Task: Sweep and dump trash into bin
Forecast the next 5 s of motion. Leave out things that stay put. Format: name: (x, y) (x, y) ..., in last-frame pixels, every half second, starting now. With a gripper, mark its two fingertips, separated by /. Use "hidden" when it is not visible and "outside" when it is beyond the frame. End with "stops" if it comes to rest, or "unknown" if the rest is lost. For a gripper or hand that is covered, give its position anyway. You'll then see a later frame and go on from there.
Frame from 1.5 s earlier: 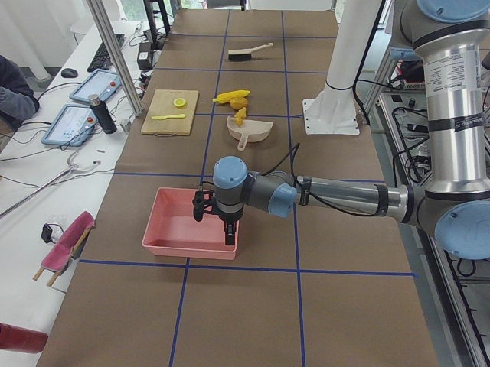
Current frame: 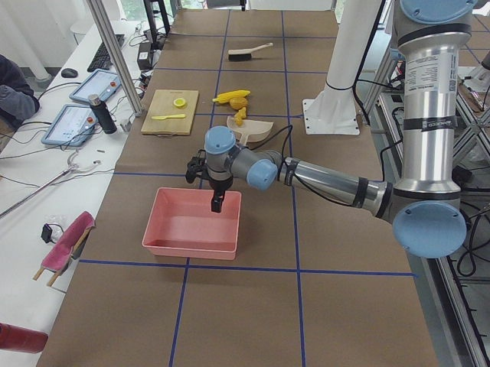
beige hand brush with black bristles: (247, 53) (247, 53) (247, 53) (247, 53) (247, 53) (247, 53) (247, 53) (245, 51) (242, 48) (240, 44) (233, 44)
robot's left gripper: (217, 204)/(225, 184) (229, 165)/(241, 150) (231, 154)/(250, 148) (224, 145)/(244, 147) (230, 141)/(249, 143) (231, 146)/(250, 148) (236, 148)/(256, 147) (240, 146)/(259, 145) (243, 147)/(262, 146) (245, 148)/(264, 146) (248, 147)/(266, 144)
robot's right gripper: (246, 11)/(247, 4) (241, 8)/(243, 2) (241, 15)/(243, 8) (250, 32)/(249, 26) (258, 44)/(257, 38) (261, 49)/(259, 42) (262, 52)/(260, 45) (263, 54)/(262, 49) (264, 53)/(263, 51) (260, 47)/(260, 45) (252, 43)/(252, 41)

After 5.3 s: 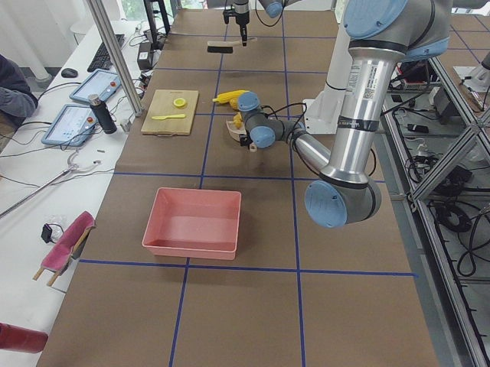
beige hand brush with black bristles: (226, 46) (236, 63) (237, 72) (238, 81) (241, 91) (244, 99) (247, 105) (249, 108) (252, 111) stops
yellow corn cob: (231, 96) (231, 96) (231, 96) (231, 96) (231, 101) (233, 108) (235, 115) (236, 119) (236, 122) stops
round orange-brown potato: (239, 102) (239, 102) (239, 102) (239, 102) (240, 108) (241, 115) (243, 121) hidden hidden hidden hidden
knobbly ginger root: (239, 119) (239, 119) (239, 119) (239, 119) (238, 120) (238, 123) (238, 126) (238, 129) (239, 132) stops
robot's left gripper: (250, 148)/(268, 145) (251, 149)/(268, 146) (249, 148)/(266, 144) (245, 147)/(262, 144) (245, 146)/(261, 144) (245, 149)/(262, 147) (245, 151)/(262, 148) (246, 152)/(262, 149) (249, 153)/(261, 151) (254, 152)/(256, 152) (255, 152)/(256, 152)
robot's right gripper: (247, 46)/(246, 44) (255, 61)/(254, 58) (257, 72)/(256, 69) (257, 80)/(256, 76) (261, 92)/(260, 89) (261, 100)/(260, 97) (267, 107)/(266, 104) (274, 113)/(273, 110) stops

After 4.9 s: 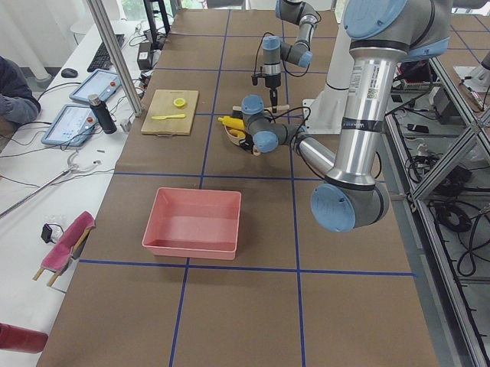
beige hand brush with black bristles: (254, 112) (258, 106) (258, 101) (251, 98) (244, 95) (242, 102) (240, 110) (250, 119) (256, 121) (255, 113) (253, 98)
yellow corn cob: (237, 124) (238, 122) (239, 120) (239, 120) (239, 120) (239, 120) (239, 121) (245, 128) (247, 130) (247, 127) (246, 122)
robot's right gripper: (275, 114)/(275, 113) (280, 109)/(279, 107) (279, 100)/(279, 98) (272, 89)/(270, 87) (262, 95)/(261, 92) (257, 102)/(256, 98) (263, 114)/(261, 110) (273, 123)/(272, 120) (277, 124)/(276, 121) (278, 117)/(276, 114) (280, 106)/(278, 103)

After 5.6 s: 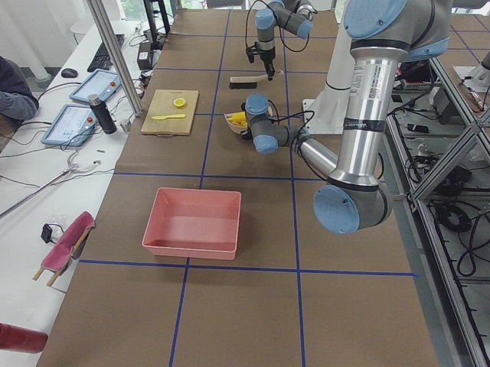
beige hand brush with black bristles: (250, 80) (246, 63) (242, 46) (245, 38) (252, 38) stops
beige dustpan: (246, 124) (228, 134) (210, 144) (200, 156) (195, 173) (193, 197) (190, 220) (182, 228) (177, 232) (175, 228) (173, 224)
yellow corn cob: (244, 116) (225, 125) (205, 134) (195, 146) (191, 162) (188, 185) (185, 207) (182, 216) (179, 221) (177, 218) (174, 215)
round orange-brown potato: hidden hidden (214, 141) (211, 148) (207, 163) (206, 184) (205, 206) hidden hidden hidden hidden
knobbly ginger root: (240, 123) (227, 133) (214, 143) (205, 156) (201, 172) (198, 194) (196, 216) hidden hidden hidden hidden
robot's left gripper: (256, 140)/(257, 140) (242, 141)/(242, 141) (229, 157)/(229, 156) (228, 172)/(228, 172) (225, 185)/(226, 185) (223, 209)/(224, 209) (223, 230)/(224, 229) (217, 240)/(218, 239) (202, 244)/(203, 244) (192, 237)/(193, 237) (187, 234)/(188, 234)
robot's right gripper: (271, 80)/(270, 77) (261, 58)/(260, 56) (257, 42)/(257, 40) (266, 37)/(266, 35) (271, 37)/(271, 35) (270, 38)/(269, 36) (268, 40)/(267, 37) (262, 37)/(261, 30) (249, 28)/(248, 20) (241, 17)/(243, 9) (238, 12)/(239, 5)

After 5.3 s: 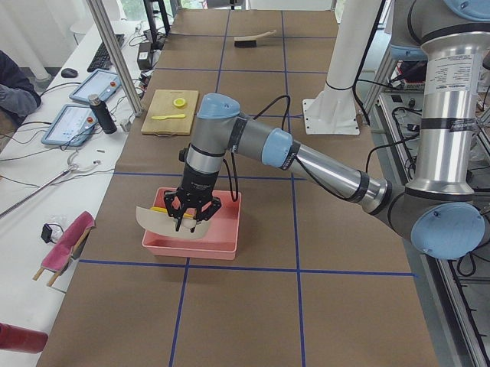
beige dustpan: (172, 222) (171, 216) (169, 210) (167, 205) (166, 205) (164, 204) (165, 199) (172, 183) (179, 167) (199, 151) (223, 135)
yellow corn cob: (173, 213) hidden hidden hidden hidden hidden (184, 233) stops
robot's left gripper: (183, 230)/(184, 230) (176, 223)/(177, 223) (170, 214)/(171, 215) (166, 201)/(167, 202) (160, 195)/(161, 196) (158, 193)/(159, 193) (160, 192)/(160, 192) (169, 188)/(170, 188) (192, 179)/(193, 179) (222, 160)/(223, 160) (243, 145)/(244, 145)

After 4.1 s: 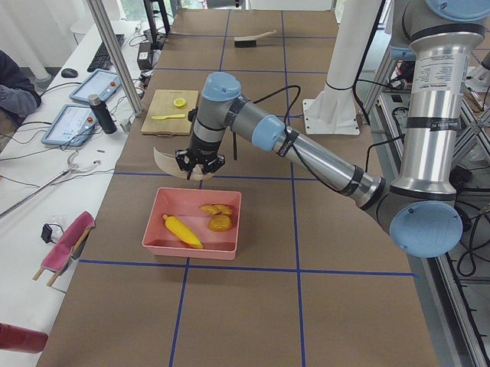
beige dustpan: (180, 164) (203, 148) (227, 132) (243, 122) (243, 124) (243, 127) stops
robot's left gripper: (196, 177)/(197, 177) (227, 157)/(227, 157) (244, 143)/(245, 143) (247, 139)/(248, 139) (240, 138)/(241, 138) (240, 138)/(243, 138) (231, 132)/(250, 133) (209, 159)/(230, 153) (202, 221)/(214, 201) (213, 251)/(218, 226) (216, 250)/(218, 223)

